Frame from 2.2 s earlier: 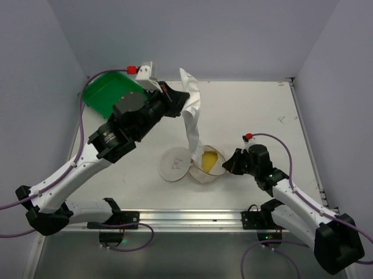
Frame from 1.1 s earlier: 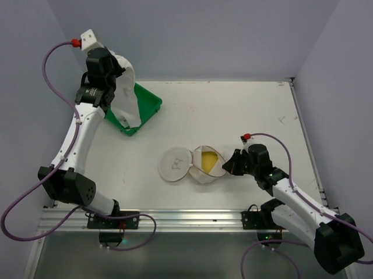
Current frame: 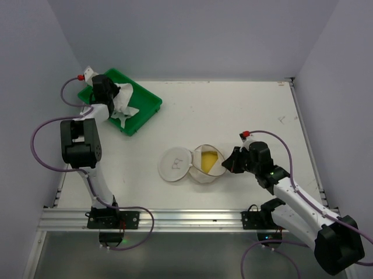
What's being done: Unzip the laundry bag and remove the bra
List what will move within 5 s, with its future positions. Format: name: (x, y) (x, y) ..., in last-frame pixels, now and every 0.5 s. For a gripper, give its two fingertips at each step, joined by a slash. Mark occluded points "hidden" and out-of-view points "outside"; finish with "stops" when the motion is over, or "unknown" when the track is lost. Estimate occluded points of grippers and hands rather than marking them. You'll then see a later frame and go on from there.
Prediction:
yellow fabric garment: (209, 161) (209, 161) (209, 161) (209, 161) (209, 161) (211, 163) (210, 164) (209, 165) (209, 158) (195, 131) (158, 84)
round white mesh laundry bag: (193, 164) (193, 164) (193, 164) (193, 164) (194, 164) (194, 166) (194, 166) (194, 165) (195, 169) (197, 177) (192, 185)
robot's left gripper: (115, 85)/(115, 85) (111, 79)/(112, 79) (106, 65)/(106, 65) (120, 85)/(133, 78) (196, 129)/(212, 135) (210, 158)/(217, 161) (204, 161)/(219, 167) (206, 165)/(212, 167) (207, 161)/(207, 161) (204, 135)/(204, 135) (160, 78)/(161, 77)

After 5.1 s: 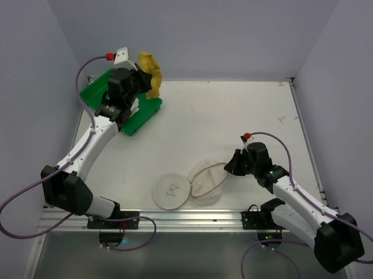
white fabric garment: (119, 105) (115, 104) (113, 104) stops
yellow fabric garment: (150, 74) (135, 103) (135, 107) stops
round white mesh laundry bag: (191, 186) (190, 186) (190, 185) (191, 183) (191, 183) (189, 173) (185, 171) (183, 171) (182, 165) (175, 153) (179, 159)
robot's left gripper: (150, 76)/(151, 76) (135, 106)/(135, 106) (127, 93)/(145, 90) (148, 153)/(164, 151) (162, 183)/(167, 182) (162, 148)/(166, 147) (148, 149)/(162, 146) (143, 170)/(153, 167) (146, 156)/(146, 156) (155, 129)/(155, 129) (181, 146)/(181, 146)
robot's right gripper: (225, 167)/(225, 167) (224, 169)/(224, 169) (224, 167)/(224, 167) (222, 159)/(223, 159) (221, 157)/(221, 158) (222, 162)/(222, 162) (218, 163)/(218, 163) (216, 164)/(216, 164) (213, 165)/(213, 165) (196, 157)/(196, 157) (191, 158)/(191, 158)

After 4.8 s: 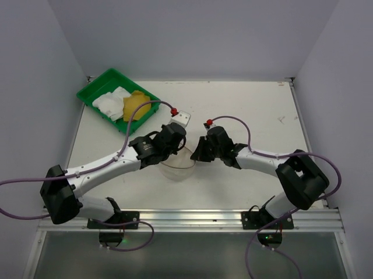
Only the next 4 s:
robot's left gripper: (173, 141)/(173, 141) (191, 158)/(191, 158) (194, 168)/(194, 168) (189, 163)/(203, 169) (178, 129)/(200, 133) (124, 146)/(146, 145) (117, 152)/(138, 150) (117, 153)/(138, 151) (114, 154)/(135, 151)
robot's right gripper: (191, 157)/(191, 157) (191, 158)/(191, 158) (203, 150)/(212, 152) (227, 143)/(246, 148) (244, 136)/(265, 140) (265, 145)/(287, 146) (268, 152)/(291, 152) (264, 153)/(286, 153) (262, 153)/(284, 153)

